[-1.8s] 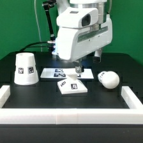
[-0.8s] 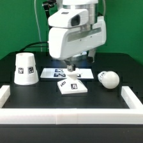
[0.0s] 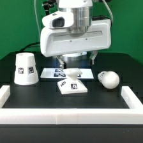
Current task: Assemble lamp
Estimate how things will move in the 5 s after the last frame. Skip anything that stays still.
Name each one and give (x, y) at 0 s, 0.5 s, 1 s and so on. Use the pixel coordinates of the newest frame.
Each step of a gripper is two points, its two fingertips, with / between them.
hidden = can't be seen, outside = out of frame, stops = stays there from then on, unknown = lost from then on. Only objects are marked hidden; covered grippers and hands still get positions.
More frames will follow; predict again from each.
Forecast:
white square lamp base: (72, 82) (72, 82) (72, 82) (72, 82) (72, 82) (72, 82) (73, 83) (81, 87) (94, 93) (105, 98) (115, 102)
gripper: (65, 68)/(87, 65) (59, 68)/(80, 66) (61, 69)/(83, 67) (61, 72)/(82, 70) (62, 76)/(82, 74) (64, 76)/(79, 74) (64, 76)/(79, 74) (71, 80)/(87, 78) (86, 86)/(104, 84) (98, 92)/(118, 90) (106, 96)/(127, 94)

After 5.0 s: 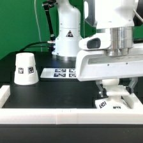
gripper: (106, 96)/(127, 94) (104, 96)/(130, 94) (102, 86)/(127, 84) (99, 71)/(122, 69) (99, 71)/(121, 69) (99, 74)/(117, 71) (101, 73)/(119, 69) (103, 72)/(121, 68) (101, 71)/(119, 68) (99, 74)/(118, 70) (98, 77)/(117, 75)

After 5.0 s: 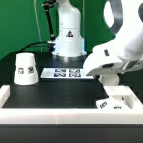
white lamp bulb: (109, 80) (109, 80) (109, 80) (109, 78) (107, 72) (105, 64) (103, 59) (101, 53) (99, 54) (98, 56) (107, 56)
gripper: (98, 77)/(117, 75) (98, 78)/(116, 76) (99, 81)/(117, 79) (101, 82)/(116, 80) (100, 76)/(114, 73) (95, 62)/(111, 59) (94, 61)/(110, 58) (91, 52)/(108, 50) (90, 53)/(108, 52) (84, 55)/(102, 56) (104, 52)/(123, 52)

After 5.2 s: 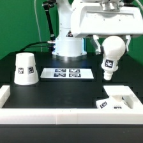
white lamp bulb: (112, 56) (118, 55) (118, 58) (119, 62) (120, 65) (121, 68) (121, 72) (120, 72) (119, 72) (117, 73) (115, 73)
gripper: (102, 53)/(122, 53) (108, 53)/(127, 52) (108, 55)/(129, 55) (109, 58)/(129, 57) (110, 62)/(130, 61) (110, 65)/(130, 64) (111, 69)/(130, 67) (111, 69)/(130, 68) (109, 69)/(132, 67) (108, 58)/(132, 57) (108, 57)/(131, 56)

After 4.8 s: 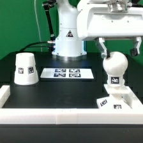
white lamp bulb: (116, 73) (115, 73) (117, 73) (118, 73) (117, 73) (118, 73) (118, 73) (117, 72) (117, 72) (117, 72) (118, 72)
gripper: (109, 57)/(132, 56) (102, 60)/(126, 59) (105, 62)/(127, 58) (105, 65)/(127, 59) (105, 66)/(128, 60) (108, 66)/(126, 61) (108, 66)/(127, 61) (105, 64)/(129, 62) (106, 61)/(129, 63) (109, 60)/(127, 65) (114, 59)/(127, 65)

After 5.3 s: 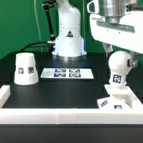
white lamp bulb: (120, 72) (120, 72) (120, 72) (120, 72) (120, 72) (120, 72) (119, 73) (118, 72) (118, 73) (118, 73) (116, 73)
gripper: (112, 59)/(130, 66) (108, 63)/(134, 65) (107, 65)/(135, 63) (108, 67)/(132, 63) (113, 69)/(129, 63) (119, 70)/(123, 63) (118, 70)/(120, 64) (112, 70)/(121, 65) (108, 69)/(126, 65) (105, 68)/(127, 66) (104, 66)/(128, 67)

